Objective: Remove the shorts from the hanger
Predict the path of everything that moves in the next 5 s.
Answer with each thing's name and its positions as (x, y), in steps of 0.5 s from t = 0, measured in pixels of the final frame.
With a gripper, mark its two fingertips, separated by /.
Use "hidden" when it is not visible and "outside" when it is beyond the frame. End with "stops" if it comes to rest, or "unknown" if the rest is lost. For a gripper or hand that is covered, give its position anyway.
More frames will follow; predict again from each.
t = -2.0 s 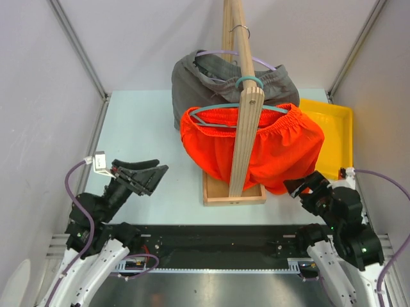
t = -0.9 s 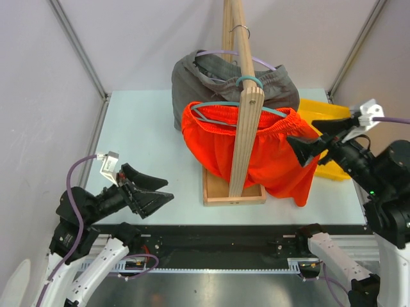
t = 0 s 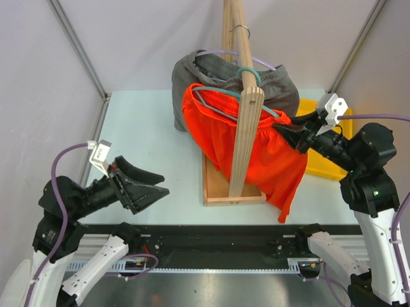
orange shorts: (247, 142) (246, 131) (255, 138) (255, 164) (238, 170) (236, 170) (237, 172) (242, 172) (240, 172) (235, 173) (231, 174)
teal hanger: (241, 102) (248, 88) (266, 96) (241, 131) (218, 136) (216, 136) (217, 140) (221, 140) (222, 139) (221, 134) (221, 132)
robot's left gripper: (164, 177)/(169, 187) (157, 167)/(162, 178) (177, 145)/(184, 153) (193, 133)/(202, 138) (208, 123)/(219, 129) (214, 122)/(219, 124) (219, 124)/(219, 124) (230, 126)/(230, 126) (232, 127)/(232, 127) (214, 123)/(214, 123) (208, 112)/(208, 112)
robot's right gripper: (275, 122)/(277, 119) (277, 112)/(280, 110) (295, 114)/(298, 113) (270, 148)/(272, 145) (243, 143)/(244, 141) (235, 144)/(236, 142) (242, 147)/(255, 138) (255, 136)/(268, 134) (256, 139)/(262, 138) (287, 145)/(287, 145) (258, 155)/(258, 155)

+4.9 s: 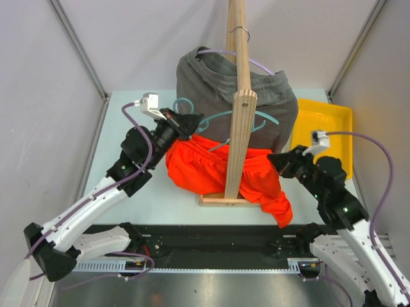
orange shorts: (231, 173) (232, 180) (254, 179) (299, 167) (329, 135) (346, 110) (339, 108) (320, 139) stops
teal hanger: (220, 130) (225, 139) (190, 169) (173, 179) (172, 179) (171, 175) (171, 174) (174, 175) (173, 175) (172, 177) (181, 172)
robot's left gripper: (202, 113)/(202, 113) (218, 120)/(218, 120) (185, 148)/(185, 148) (171, 160)/(171, 160) (169, 162)/(169, 162) (168, 156)/(168, 156) (169, 156)/(169, 156) (172, 157)/(172, 157) (172, 157)/(172, 157) (171, 159)/(171, 159) (178, 154)/(178, 154)
robot's right gripper: (269, 155)/(269, 155) (255, 156)/(255, 156) (306, 160)/(306, 160) (360, 126)/(360, 126) (407, 65)/(407, 65) outside (389, 33)/(389, 33) (333, 121)/(333, 121) (328, 133)/(332, 136) (309, 122)/(330, 135) (262, 168)/(284, 173)

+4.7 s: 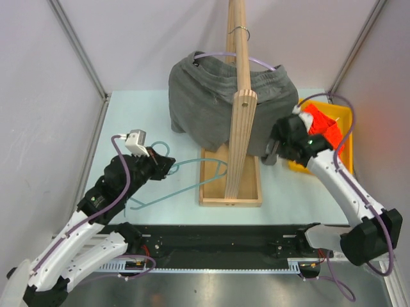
teal hanger: (174, 177) (188, 168) (202, 160) (210, 156) (211, 154) (216, 150) (238, 136) (251, 110) (240, 112) (234, 117) (235, 119)
robot's left gripper: (173, 159)/(173, 159) (187, 151)/(187, 151) (210, 144)/(210, 144) (221, 144)/(221, 144) (222, 142)/(222, 142) (208, 138)/(219, 147) (168, 139)/(185, 147) (169, 142)/(186, 149) (166, 144)/(184, 151) stops
robot's right gripper: (274, 149)/(296, 156) (258, 177)/(279, 180) (249, 172)/(261, 166) (250, 170)/(258, 163) (252, 165)/(252, 165) (254, 167)/(255, 166) (278, 167)/(279, 166) (292, 148)/(294, 147) (282, 144)/(284, 143) (277, 144)/(280, 139) (297, 159)/(325, 148)

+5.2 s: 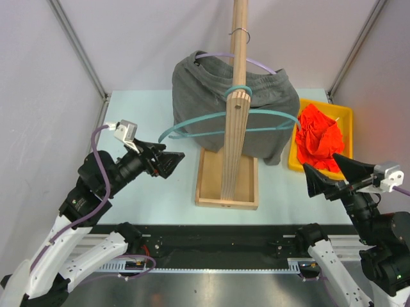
teal hanger: (232, 120) (234, 123) (231, 124) (229, 121) (227, 122) (228, 123) (236, 120) (231, 121) (240, 125) (235, 123) (236, 122)
grey shorts: (235, 107) (235, 107) (235, 107) (235, 107) (231, 107) (235, 98) (236, 93) (245, 111) (229, 133) (222, 146) (215, 153)
purple hanger: (236, 65) (236, 65) (236, 65) (236, 65) (234, 65) (240, 51) (259, 39) (248, 66) (219, 104) (208, 129) (203, 137)
robot's left gripper: (167, 146)/(184, 153) (161, 148)/(178, 156) (148, 155)/(166, 161) (144, 153)/(162, 160) (134, 153)/(152, 160) (125, 155)/(143, 161) (110, 126)/(132, 130) (128, 118)/(152, 120) (146, 112)/(165, 108) (172, 131)/(184, 130) (190, 123)/(199, 124)
robot's right gripper: (306, 161)/(333, 152) (315, 111)/(344, 115) (321, 84)/(345, 87) (291, 95)/(306, 83) (271, 96)/(277, 89) (274, 85)/(276, 84) (284, 78)/(285, 77) (279, 94)/(280, 93) (251, 127)/(251, 126) (241, 147)/(241, 146) (235, 153)/(235, 152)

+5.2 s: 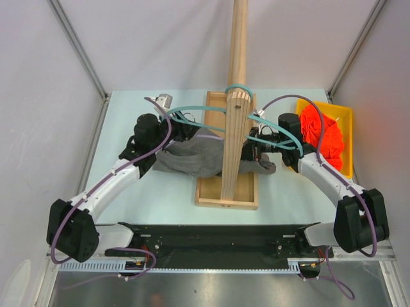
grey shorts: (211, 155) (213, 162) (215, 167) (216, 169) (216, 171) (215, 174) (219, 176) stops
purple hanger: (201, 141) (210, 147) (218, 152) (222, 154) (221, 154) (219, 150) (227, 150) (235, 155) (235, 163) (235, 163) (236, 159)
robot's left gripper: (193, 124)/(200, 124) (200, 133)/(200, 133) (210, 134)/(210, 134) (214, 137)/(214, 137) (204, 136)/(204, 136) (196, 134)/(196, 134) (197, 136)/(197, 136) (174, 118)/(174, 118) (204, 146)/(214, 143) (218, 160)/(231, 162) (231, 160)/(231, 160)
robot's right gripper: (231, 156)/(231, 155) (230, 154)/(236, 149) (232, 144)/(240, 140) (240, 139)/(241, 138) (251, 137)/(251, 137) (260, 139)/(260, 139) (271, 142)/(271, 142) (285, 145)/(285, 145) (272, 144)/(272, 144) (273, 145)/(273, 145) (276, 141)/(276, 141)

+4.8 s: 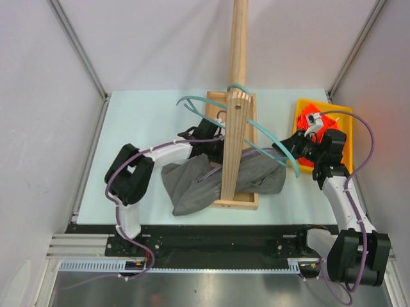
grey shorts: (220, 179) (221, 178) (223, 178) (228, 177) (229, 172) (232, 162) (229, 162) (229, 160) (234, 154) (238, 152) (242, 157)
purple hanger: (236, 162) (236, 154) (226, 147) (205, 129) (188, 109) (171, 87) (182, 90) (170, 81) (161, 78) (160, 78) (147, 73)
robot's left gripper: (228, 163)/(232, 164) (226, 151)/(226, 151) (217, 144)/(217, 145) (188, 125)/(188, 125) (169, 108)/(169, 107) (153, 81)/(153, 81) (174, 85)/(174, 85) (151, 78)/(152, 78) (132, 82)/(132, 82) (144, 76)/(145, 76) (124, 78)/(125, 77)
robot's right gripper: (273, 145)/(273, 145) (277, 139)/(277, 139) (277, 139)/(277, 139) (271, 144)/(271, 144) (259, 145)/(259, 145) (270, 128)/(270, 128) (241, 123)/(241, 123) (247, 123)/(247, 123) (262, 114)/(262, 114) (257, 115)/(257, 115) (275, 108)/(275, 108)

